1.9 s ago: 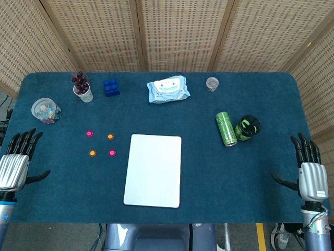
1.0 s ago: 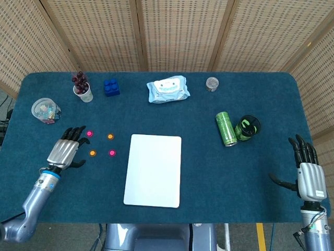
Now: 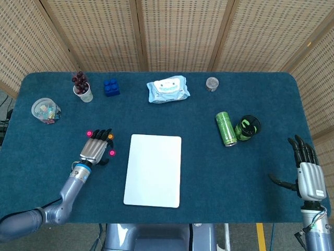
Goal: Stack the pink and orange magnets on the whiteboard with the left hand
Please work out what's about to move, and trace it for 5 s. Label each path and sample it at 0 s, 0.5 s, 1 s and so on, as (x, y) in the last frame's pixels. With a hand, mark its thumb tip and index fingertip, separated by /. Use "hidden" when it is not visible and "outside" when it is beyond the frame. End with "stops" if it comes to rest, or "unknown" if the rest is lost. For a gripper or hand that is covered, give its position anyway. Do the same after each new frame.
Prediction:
pink round magnet: (112, 153) (113, 155) (119, 155) (132, 155) (137, 156) stops
orange round magnet: hidden hidden (92, 153) (92, 153) (92, 153) (92, 153) (92, 153) (92, 153) (92, 153) (101, 150) (126, 153)
left robot hand: (109, 159)/(112, 147) (109, 159)/(112, 150) (116, 158)/(118, 150) (128, 161)/(135, 142) (115, 159)/(121, 140) (92, 157)/(96, 145) (88, 157)/(91, 145) (91, 157)/(94, 146) (92, 158)/(95, 149) (100, 155)/(103, 146) (125, 158)/(129, 150)

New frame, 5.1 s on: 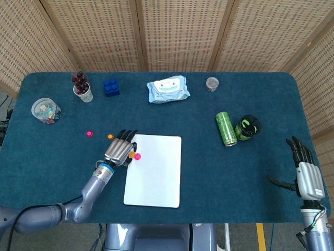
orange round magnet: (131, 154) (137, 156) stops
pink round magnet: (89, 133) (89, 133) (89, 133) hidden (89, 133) (89, 133) (89, 133) (89, 134) (94, 133) (117, 141) (134, 151)
left robot hand: (131, 159)/(135, 151) (137, 161)/(140, 152) (136, 162)/(144, 142) (102, 141)/(105, 122) (85, 137)/(87, 125) (88, 137)/(89, 126) (89, 138)/(91, 128) (89, 139)/(90, 130) (94, 138)/(95, 129) (117, 145)/(119, 137) (133, 155)/(136, 147)

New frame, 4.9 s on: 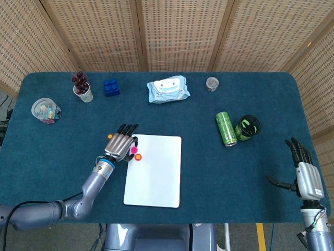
pink round magnet: (134, 150) (134, 155) (138, 157) stops
orange round magnet: (110, 136) (110, 136) (110, 136) hidden (110, 136) (110, 136) (110, 136) (110, 137) (120, 140) (130, 148) (136, 155)
left robot hand: (133, 154)/(136, 146) (134, 160)/(136, 151) (136, 162)/(139, 153) (127, 153)/(133, 134) (114, 144)/(119, 128) (110, 141)/(113, 129) (110, 141)/(112, 131) (110, 142)/(111, 132) (119, 145)/(121, 136) (129, 153)/(132, 144) (135, 160)/(138, 151)

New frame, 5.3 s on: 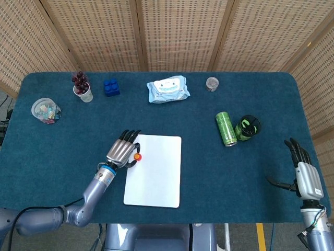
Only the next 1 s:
left robot hand: (136, 161)/(138, 152) (128, 160)/(137, 132) (85, 161)/(84, 127)

